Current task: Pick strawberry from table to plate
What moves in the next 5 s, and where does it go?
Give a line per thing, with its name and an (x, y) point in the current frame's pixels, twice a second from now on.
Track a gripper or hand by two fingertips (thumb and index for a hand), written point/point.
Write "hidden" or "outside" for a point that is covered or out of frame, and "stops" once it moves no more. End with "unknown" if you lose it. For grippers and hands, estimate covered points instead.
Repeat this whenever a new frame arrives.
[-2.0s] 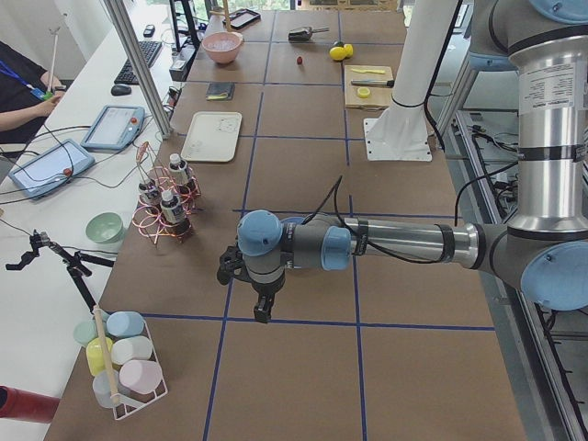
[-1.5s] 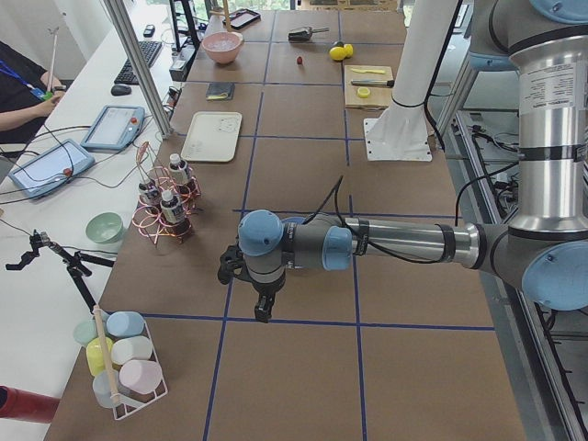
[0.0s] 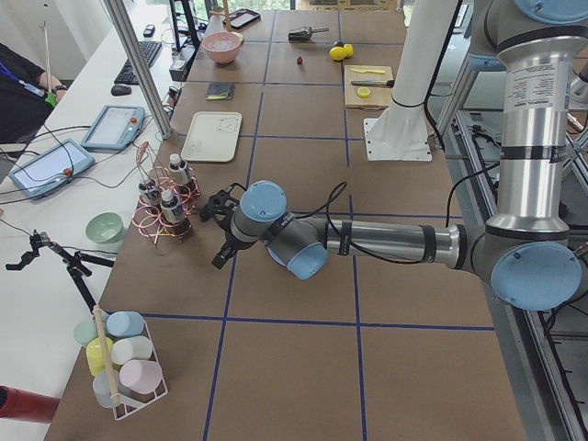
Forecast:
blue plate: (296, 242) (296, 242) (296, 242) (296, 239) (297, 235) (294, 194) (291, 150) (296, 132) stops
human hand on the left: (58, 96)/(62, 98) (53, 97)/(58, 103) (48, 99)/(53, 107) (43, 94)/(48, 104) (37, 89)/(43, 101) (41, 91)/(47, 103) (45, 94)/(51, 105) (47, 95)/(53, 107) (45, 96)/(51, 108) stops
robot's left gripper: (220, 261)/(241, 238) (252, 276)/(266, 253) (278, 276)/(282, 262) (286, 274)/(290, 261) (288, 260)/(288, 259) (272, 208)/(273, 207) (277, 157)/(278, 156) (296, 148)/(296, 147) (297, 150)/(297, 149) (294, 153)/(296, 140) (258, 160)/(267, 144)

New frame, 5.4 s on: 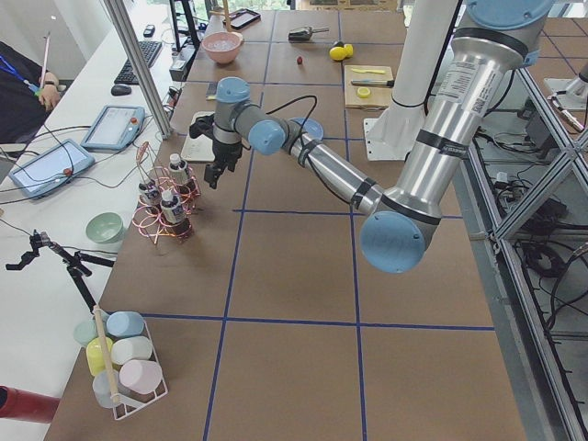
red strawberry: (300, 61) (300, 61) (300, 61) (300, 61) (300, 61) (300, 61) (300, 61) (298, 62) (295, 68) (294, 93) (294, 119)
robot's left gripper: (214, 189)/(231, 173) (215, 264)/(231, 239) (252, 311)/(264, 280) (253, 311)/(266, 280) (251, 308)/(264, 277) stops
robot's right gripper: (290, 10)/(287, 3) (290, 11)/(287, 5) (291, 17)/(287, 10) (293, 37)/(291, 30) (295, 59)/(293, 51) (299, 65)/(296, 57) (301, 67)/(298, 59) (301, 68)/(300, 65) (296, 74)/(294, 71) (291, 99)/(291, 96) (294, 127)/(295, 123)

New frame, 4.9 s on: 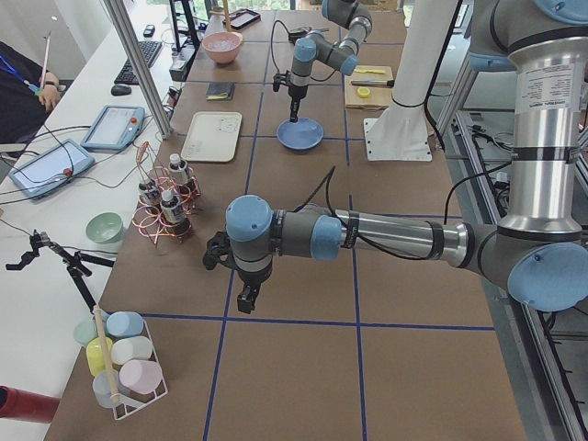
red strawberry: (294, 118) (297, 125) (300, 131) stops
robot's right gripper: (294, 124)/(294, 120) (299, 138)/(300, 133) (301, 139)/(302, 135) (299, 139)/(300, 132) (277, 111)/(279, 99) (262, 58)/(260, 48) (283, 23)/(280, 14) (299, 19)/(298, 11) stops

